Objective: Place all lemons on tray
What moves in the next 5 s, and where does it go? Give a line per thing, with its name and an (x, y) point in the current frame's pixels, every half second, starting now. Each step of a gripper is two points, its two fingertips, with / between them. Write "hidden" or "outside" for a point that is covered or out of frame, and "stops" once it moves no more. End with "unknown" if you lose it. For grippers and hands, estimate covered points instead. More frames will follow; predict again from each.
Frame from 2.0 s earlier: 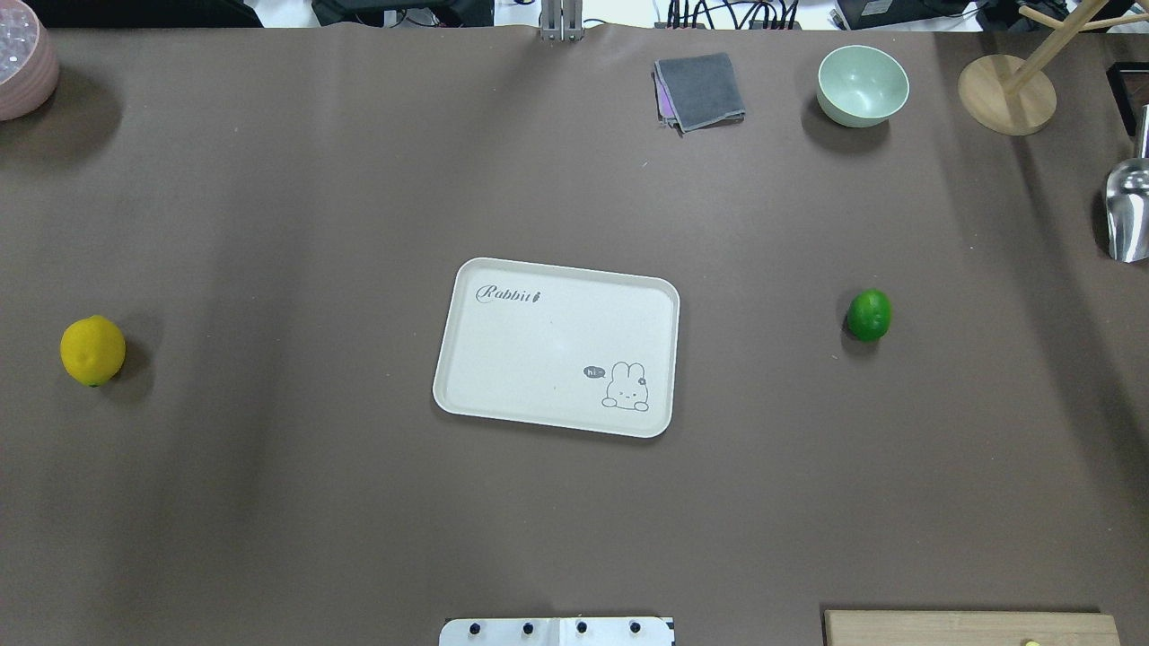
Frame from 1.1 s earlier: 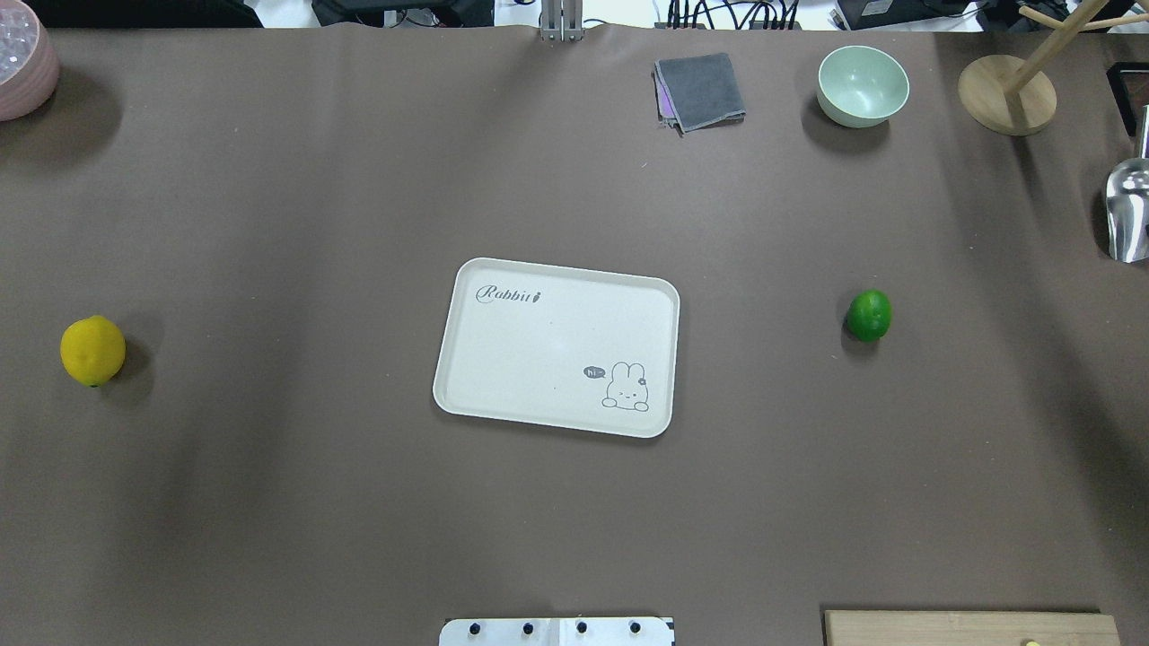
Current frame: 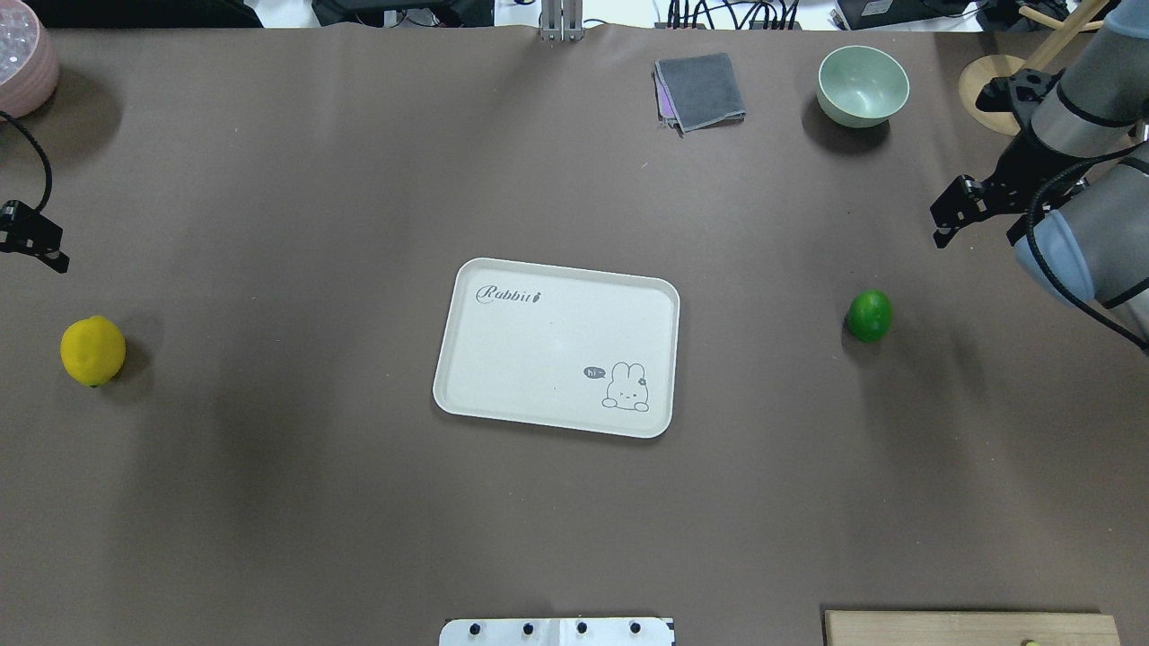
yellow lemon: (93, 350) (93, 350) (93, 350) (92, 350) (92, 350) (100, 344) (123, 326) (176, 266) (250, 226) (327, 206) (404, 234)
green lime: (869, 316) (869, 316) (869, 316) (869, 316) (869, 316) (865, 311) (854, 298) (796, 281) (726, 291) (663, 310) (639, 319)
robot's left gripper: outside/(60, 266) (14, 307)/(87, 300) (34, 338)/(104, 332) (40, 346)/(108, 337) (55, 347)/(118, 337) (71, 345)/(117, 338) (96, 335)/(142, 328) (152, 261)/(201, 255) (219, 205)/(269, 199) (302, 204)/(353, 197) (381, 233)/(430, 222)
robot's right gripper: (937, 248)/(1005, 246) (875, 268)/(940, 266) (849, 299)/(912, 298) (846, 314)/(908, 312) (837, 326)/(894, 324) (842, 330)/(880, 328) (831, 316)/(869, 315) (769, 291)/(808, 292) (692, 304)/(731, 303) (640, 324)/(677, 319) (617, 333)/(652, 326)

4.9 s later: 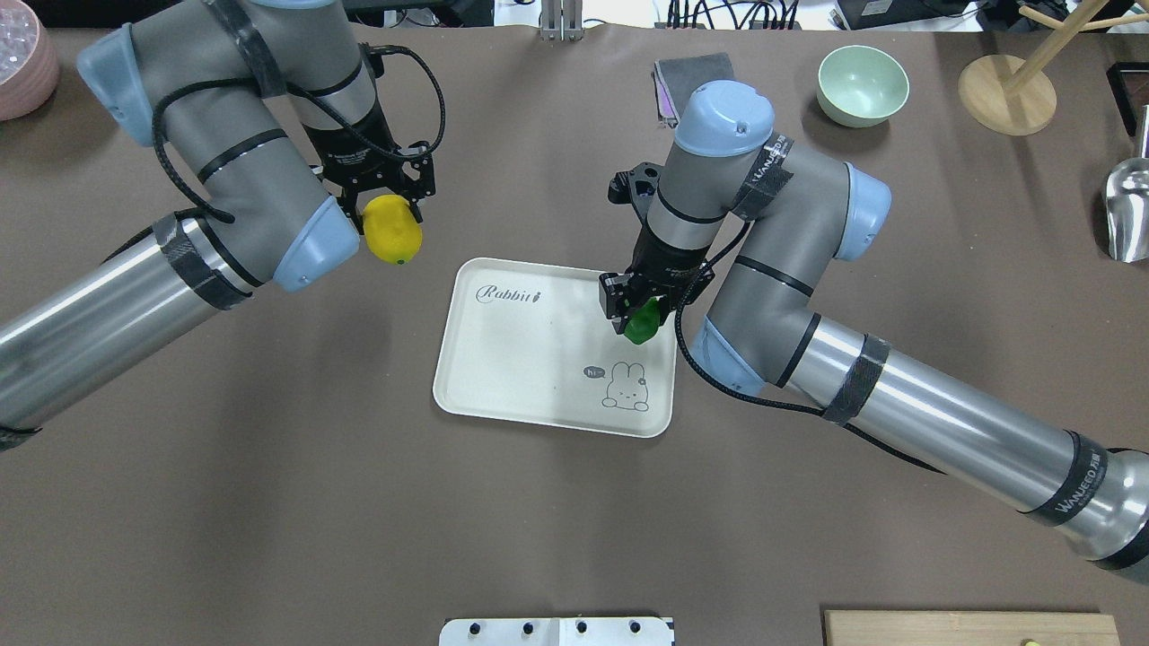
yellow lemon: (393, 228) (456, 259) (493, 307) (500, 343) (494, 366) stops
robot's left gripper: (368, 229)/(418, 219) (431, 259)/(479, 246) (467, 305)/(514, 291) (476, 342)/(522, 330) (468, 366)/(515, 354) (432, 314)/(498, 292) (273, 209)/(341, 188) (46, 185)/(118, 176) outside outside outside
robot's right gripper: (619, 331)/(654, 324) (608, 336)/(660, 325) (624, 305)/(684, 296) (667, 274)/(727, 271) (734, 238)/(800, 247) (831, 220)/(898, 230) (931, 240)/(999, 245) (1059, 271)/(1127, 271) outside outside outside

